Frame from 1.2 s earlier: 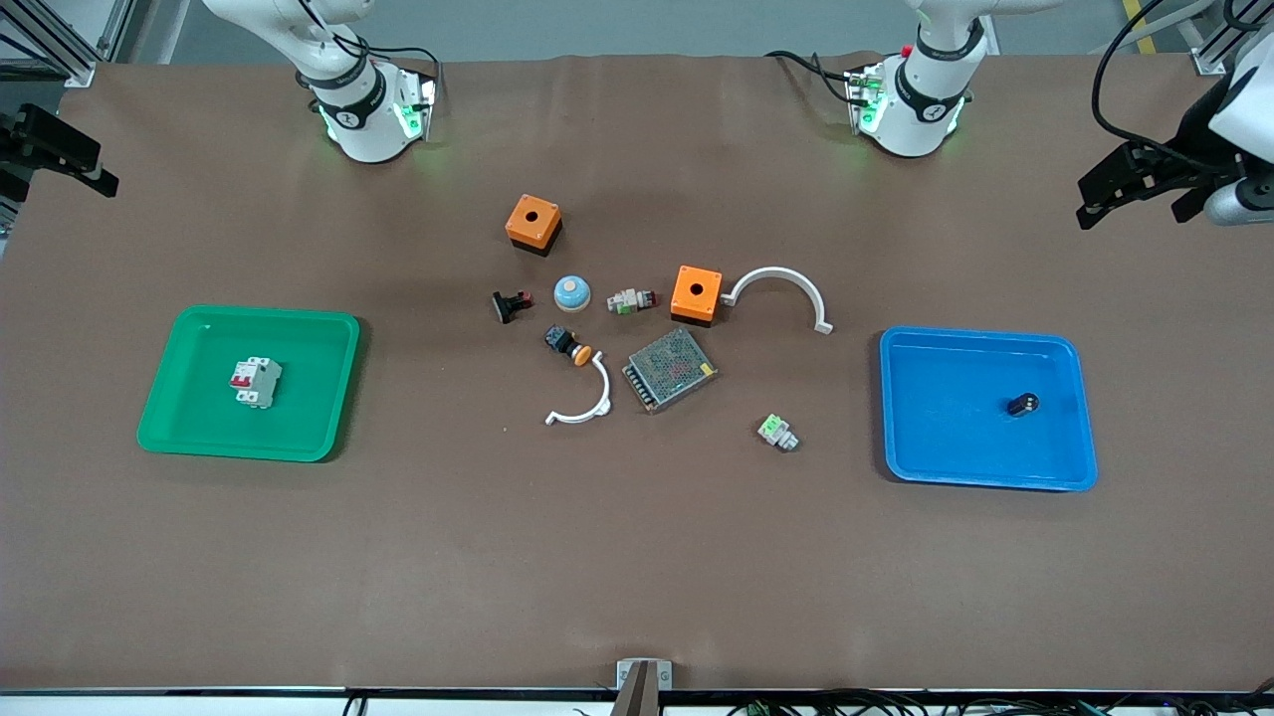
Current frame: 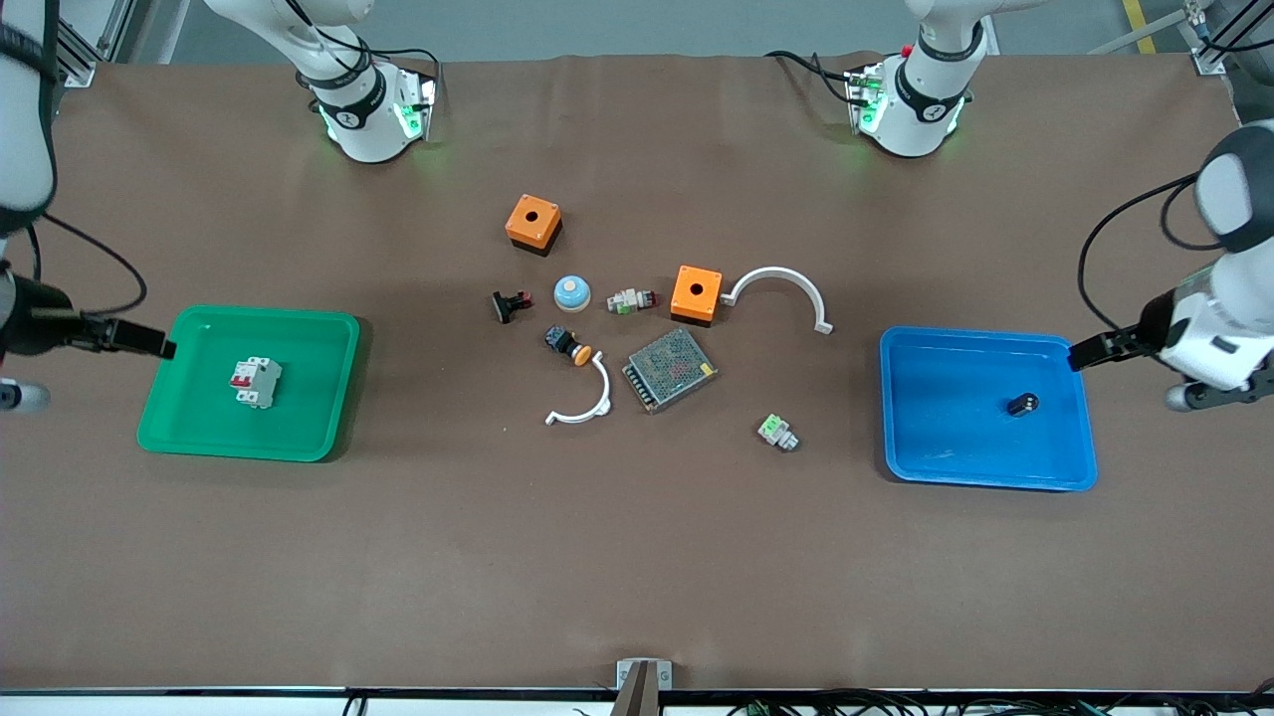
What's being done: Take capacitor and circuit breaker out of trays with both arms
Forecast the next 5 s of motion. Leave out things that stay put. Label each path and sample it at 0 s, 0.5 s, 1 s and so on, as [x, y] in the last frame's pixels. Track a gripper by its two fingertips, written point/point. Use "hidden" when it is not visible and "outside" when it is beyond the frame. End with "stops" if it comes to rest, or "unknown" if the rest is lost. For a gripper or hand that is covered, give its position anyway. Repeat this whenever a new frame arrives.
white and red circuit breaker: [255, 382] [255, 382] [255, 382] [260, 379] [302, 376] [439, 382] [473, 380] [506, 379] [526, 377] stops
small black capacitor: [1021, 404] [1021, 404] [1021, 404] [1021, 404] [1018, 404] [987, 403] [910, 390] [834, 378] [777, 363] [760, 350] [760, 343]
robot's left gripper: [1074, 366]/[1137, 351] [1046, 390]/[1101, 381] [1024, 400]/[1071, 394] [1010, 405]/[1047, 401] [1015, 411]/[1033, 410] [977, 407]/[997, 405] [873, 387]/[891, 383] [805, 384]/[822, 377] [773, 370]/[790, 363] [759, 355]/[775, 348] [761, 348]/[777, 341]
robot's right gripper: [105, 346]/[171, 353] [142, 381]/[197, 388] [210, 382]/[259, 387] [244, 387]/[267, 390] [271, 379]/[293, 379] [451, 385]/[473, 387] [515, 381]/[536, 384] [515, 380]/[536, 384] [504, 383]/[544, 391] [410, 401]/[467, 411] [226, 389]/[291, 393]

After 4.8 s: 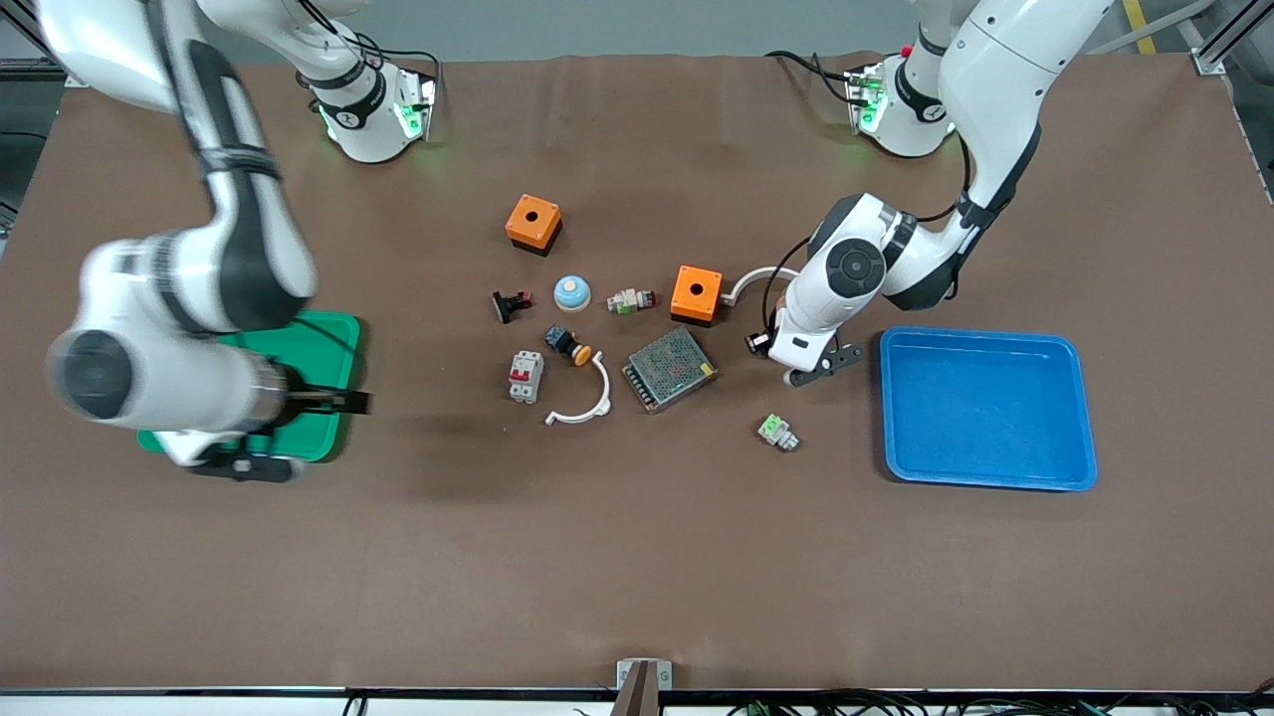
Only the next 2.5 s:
robot's left gripper: [760, 350]/[776, 343] [760, 348]/[777, 341] [781, 391]/[830, 369] [899, 414]/[970, 398] [1073, 360]/[1165, 351] [1102, 249]/[1191, 248]
robot's right gripper: [300, 399]/[361, 404] [178, 376]/[247, 381] [141, 374]/[211, 382] [102, 327]/[177, 334] [72, 277]/[148, 286] [58, 244]/[134, 254]

